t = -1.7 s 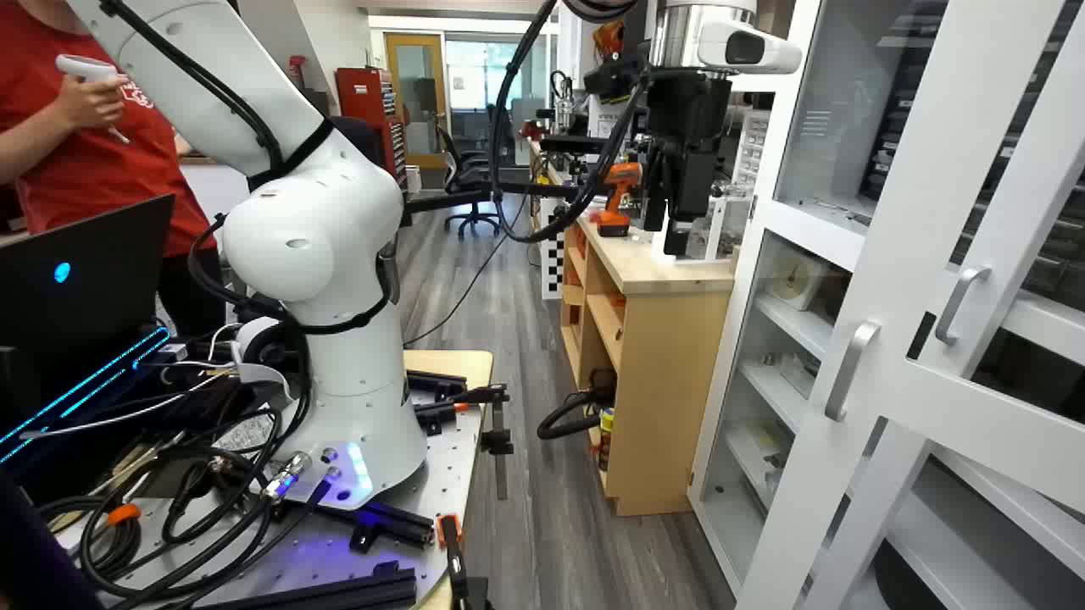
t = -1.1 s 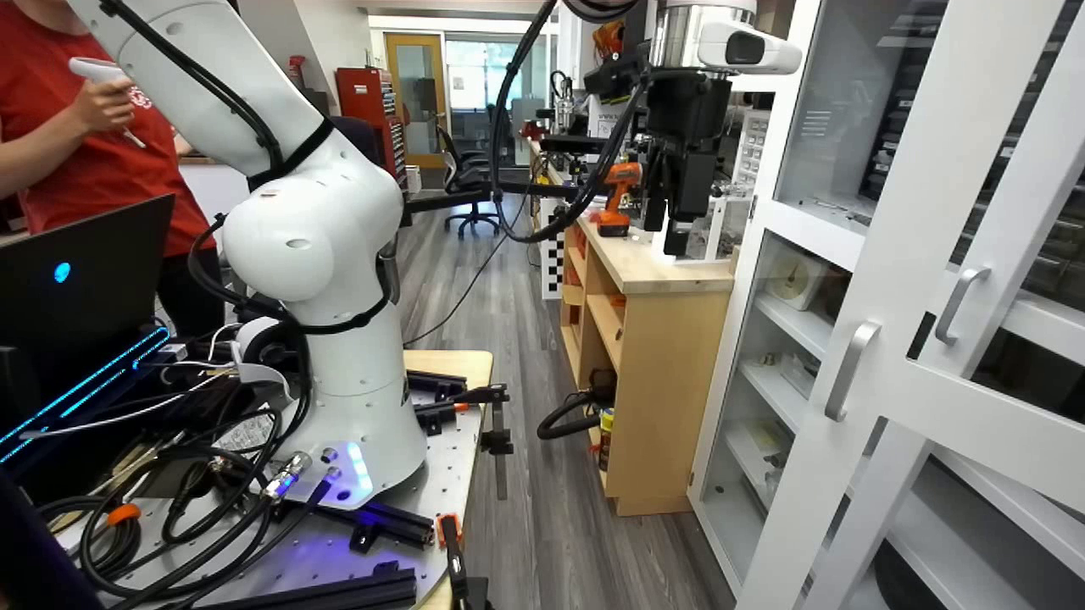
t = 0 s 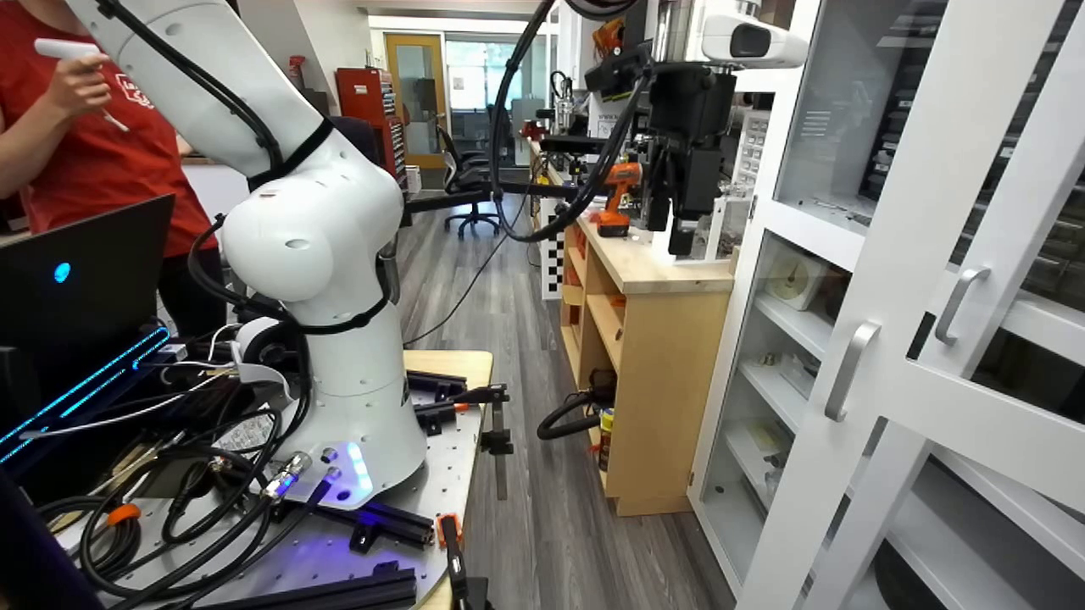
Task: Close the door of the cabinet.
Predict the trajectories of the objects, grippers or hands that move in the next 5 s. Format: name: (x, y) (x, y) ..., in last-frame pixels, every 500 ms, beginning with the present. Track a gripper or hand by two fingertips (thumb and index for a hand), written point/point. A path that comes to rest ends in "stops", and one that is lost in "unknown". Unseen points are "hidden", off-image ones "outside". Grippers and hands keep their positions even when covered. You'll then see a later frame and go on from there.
human hand: (88, 49)/(108, 59) (67, 56)/(88, 63) (46, 62)/(68, 66) (34, 78)/(56, 81) (29, 102)/(51, 103) (59, 81)/(81, 85) (90, 61)/(112, 67) (106, 57)/(125, 61) (112, 64)/(127, 63) (129, 78)/(145, 77) (150, 92)/(166, 92)
gripper: (680, 254)/(659, 233) (693, 250)/(667, 226) (716, 254)/(678, 227) (769, 262)/(710, 232) (802, 284)/(727, 248) (799, 308)/(720, 269) (799, 312)/(720, 273) (848, 334)/(749, 297) (865, 353)/(765, 312) (868, 351)/(766, 312) (869, 367)/(770, 328)

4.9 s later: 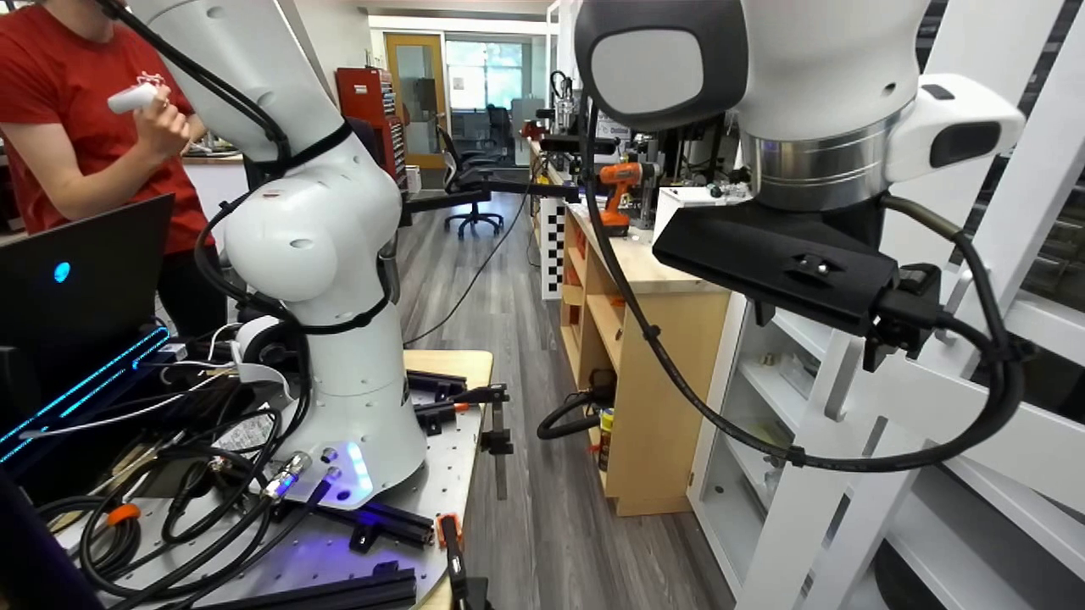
white cabinet door with glass panels: (966, 364) (966, 364) (966, 364) (966, 364) (968, 364) (969, 364) (973, 369) (978, 376) (983, 384) (993, 404) (1003, 424)
human hand: (149, 91)/(166, 91) (153, 96)/(169, 97) (158, 100)/(171, 102) (150, 78)/(174, 81) (162, 79)/(184, 84) (175, 82)/(193, 89) (205, 97)/(222, 104) (239, 115)/(256, 121) (272, 131)/(288, 136) (299, 134)/(316, 139) (326, 135)/(343, 140)
gripper: (869, 364)/(769, 325) (879, 375)/(782, 336) (885, 373)/(800, 340) (878, 365)/(838, 352) (867, 359)/(849, 353) (872, 356)/(854, 349) (883, 349)/(866, 343) (899, 343)/(883, 336) (934, 330)/(918, 324) (971, 322)/(956, 315) (1000, 317)/(985, 311)

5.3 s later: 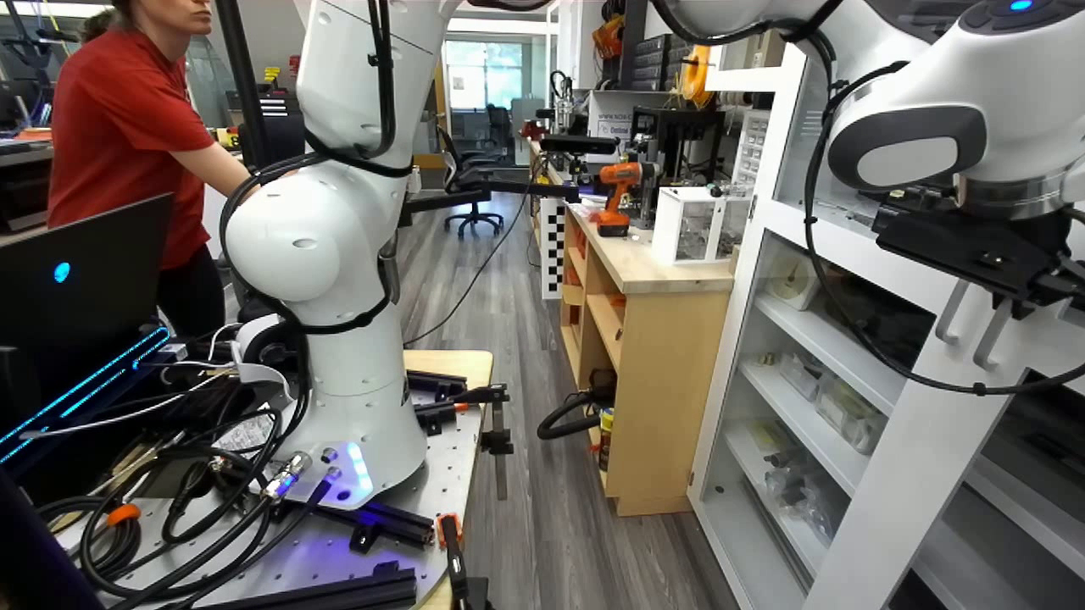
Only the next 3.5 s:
human hand: (344, 132)/(361, 137) (342, 122)/(359, 127) (314, 95)/(332, 100) (284, 79)/(303, 86) (255, 72)/(276, 79) (228, 66)/(252, 74) (214, 62)/(239, 73) (200, 59)/(227, 71)
gripper: (1021, 316)/(1005, 310) (1029, 315)/(1014, 310) (1027, 321)/(976, 308) (1036, 323)/(948, 306) outside/(1010, 338) outside/(1001, 349) (1040, 365)/(939, 335) (1006, 364)/(912, 332)

